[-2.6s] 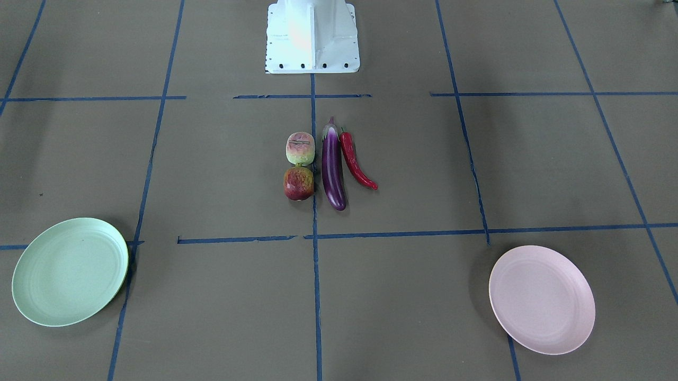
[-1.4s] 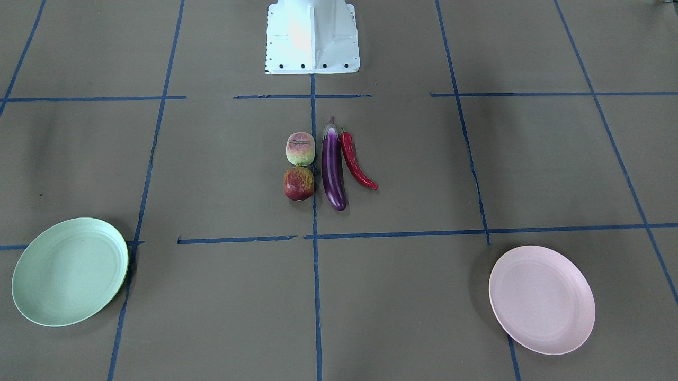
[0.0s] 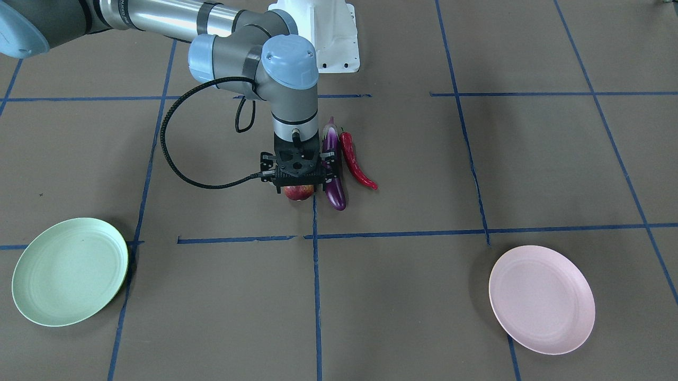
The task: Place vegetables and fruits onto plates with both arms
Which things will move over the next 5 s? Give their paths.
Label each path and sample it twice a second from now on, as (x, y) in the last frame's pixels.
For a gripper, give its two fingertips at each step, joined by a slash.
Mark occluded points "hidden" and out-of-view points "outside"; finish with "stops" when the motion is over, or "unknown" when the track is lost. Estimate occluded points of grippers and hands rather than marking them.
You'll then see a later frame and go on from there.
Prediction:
red pomegranate: (299, 183) (299, 183) (300, 184) (285, 191) (172, 232) (74, 266) (65, 264) (55, 261) (49, 259) stops
robot's right gripper: (321, 189)/(280, 192) (322, 188)/(283, 190) (317, 187)/(282, 188) (314, 191)/(284, 192) (233, 237)/(198, 243) (87, 259)/(49, 272) (64, 252)/(24, 266) (82, 246)/(34, 262) (209, 209)/(165, 218) (308, 157)/(270, 158) (318, 147)/(282, 147)

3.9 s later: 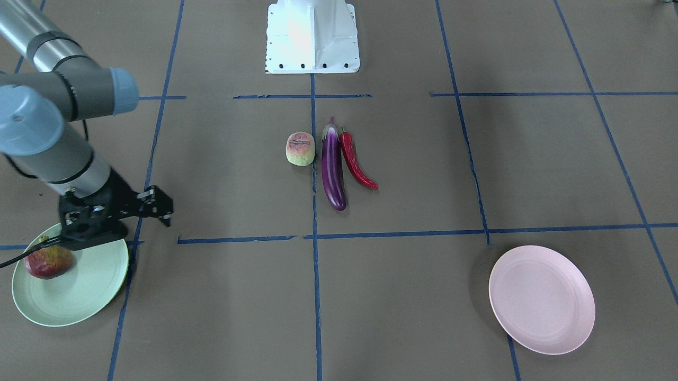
pale pink-green peach: (301, 148) (301, 148) (301, 148) (301, 149) (256, 169) (179, 204) (101, 239) (85, 243) (90, 244) (92, 251) (91, 250)
robot's right gripper: (165, 224)/(119, 235) (293, 168)/(254, 171) (317, 147)/(281, 147) (318, 149)/(282, 149) (310, 161)/(282, 161) (205, 211)/(171, 216) (102, 239)/(67, 248) (91, 242)/(41, 256) (7, 223)/outside outside outside

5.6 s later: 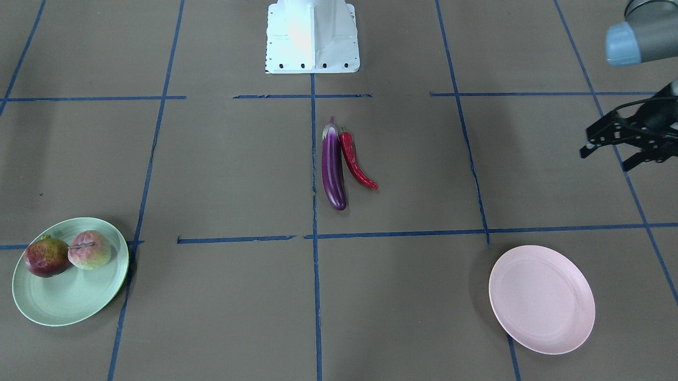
purple eggplant: (333, 166) (333, 166) (333, 166) (333, 166) (331, 167) (339, 177) (417, 228) (496, 279) (529, 301) stops
robot's left gripper: (625, 167)/(585, 155) (485, 172)/(447, 166) (388, 161)/(351, 164) (348, 165)/(313, 170) (338, 168)/(312, 171) (332, 174)/(321, 175) (401, 222)/(388, 224) (507, 288)/(494, 290) (543, 302)/(523, 304) (524, 283)/(483, 284) (430, 208)/(393, 212)

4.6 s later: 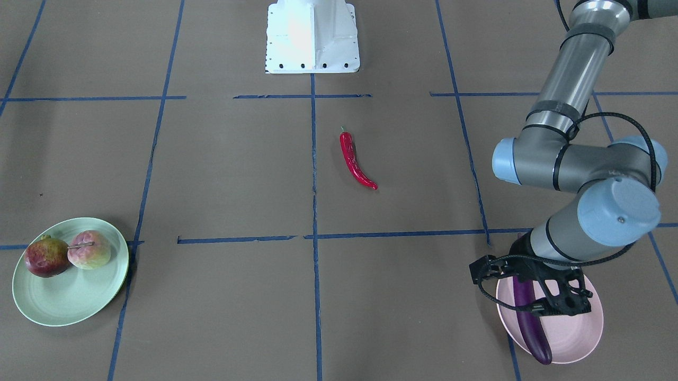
red chili pepper: (355, 162) (355, 162) (355, 162) (355, 162) (395, 191) (472, 246) (584, 314) (574, 316) (565, 318) (557, 320) (557, 320)
robot's left gripper: (515, 277)/(475, 279) (416, 196)/(379, 201) (360, 147)/(326, 153) (351, 144)/(333, 147) (362, 160)/(352, 162) (464, 221)/(452, 222) (569, 277)/(555, 278) (600, 288)/(558, 290) (662, 272)/(617, 268) outside outside

